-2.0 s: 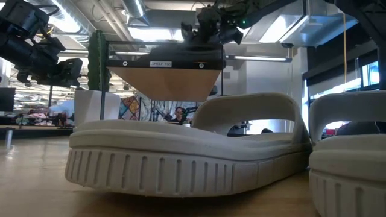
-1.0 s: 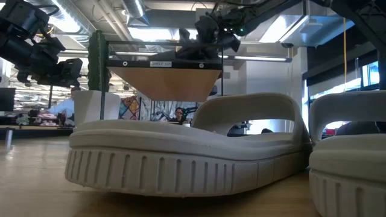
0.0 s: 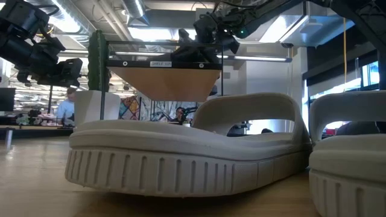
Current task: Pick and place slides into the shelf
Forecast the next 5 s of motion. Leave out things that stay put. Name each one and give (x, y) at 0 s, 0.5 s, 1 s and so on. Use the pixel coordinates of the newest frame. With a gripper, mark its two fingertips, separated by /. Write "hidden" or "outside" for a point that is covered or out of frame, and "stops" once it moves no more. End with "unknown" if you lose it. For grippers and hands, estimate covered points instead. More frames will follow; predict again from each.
wooden shelf with black metal frame: (165, 86) (165, 86) (165, 86) (165, 86) (168, 85) (171, 85) (175, 84) stops
robot's right gripper: (171, 59)/(169, 57) (171, 59)/(169, 56) (172, 60)/(168, 56) (172, 60)/(169, 58) (171, 69)/(168, 66) (173, 70)/(170, 67) (178, 65)/(175, 64) (180, 66)/(176, 65) (181, 63)/(178, 62) (190, 47)/(185, 48) (188, 38)/(181, 41)

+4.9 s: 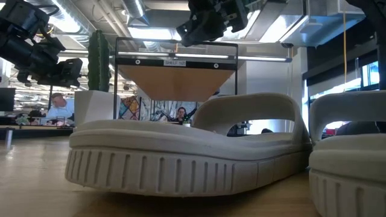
robot's right gripper: (189, 38)/(182, 41) (185, 64)/(179, 66) (184, 75)/(180, 76) (186, 77)/(183, 78) (185, 77)/(182, 78) (185, 68)/(182, 69) (207, 49)/(204, 52) (218, 56)/(216, 59) (232, 52)/(230, 56) (255, 42)/(256, 43) (308, 56)/(308, 58)

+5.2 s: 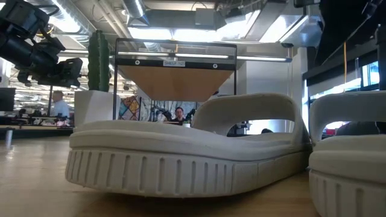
robot's right gripper: (319, 63)/(318, 64) (338, 66)/(335, 70) (379, 70)/(367, 73) outside outside outside outside outside outside outside outside

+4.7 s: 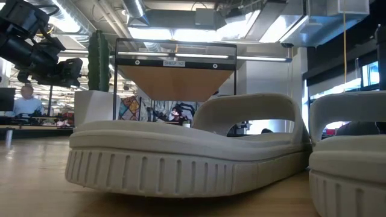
black slide sandal: (359, 134) (359, 134) (359, 134) (359, 134) (359, 134) (359, 134) (359, 134) (359, 134) (357, 121) (334, 54) (296, 9)
robot's right gripper: outside outside outside outside outside outside outside outside outside (347, 19)/(345, 19) outside

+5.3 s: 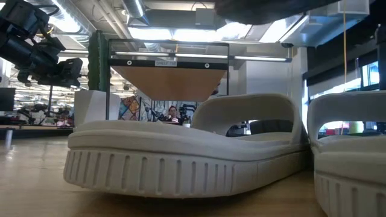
black slide sandal: (274, 5) (255, 12) (222, 23) (187, 34) (180, 46) (180, 53) stops
robot's right gripper: outside outside (203, 2)/(203, 1) (176, 18)/(176, 17) (165, 38)/(165, 37) (164, 49)/(163, 49) (164, 50)/(164, 50) (168, 54)/(166, 52) (171, 57)/(168, 54) stops

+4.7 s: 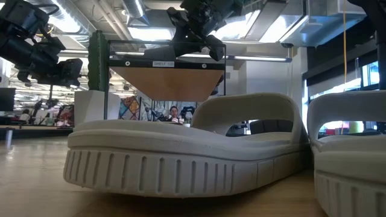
black slide sandal: (182, 55) (182, 55) (182, 55) (181, 55) (180, 55) (175, 57) (171, 59) (169, 60) stops
robot's right gripper: (171, 57)/(168, 54) (171, 58)/(168, 55) (170, 57)/(167, 54) (169, 54)/(166, 51) (169, 53)/(166, 50) (167, 51)/(164, 48) (166, 61)/(163, 58) (167, 62)/(163, 59) (171, 67)/(162, 60) (174, 63)/(166, 56) (175, 43)/(172, 45)

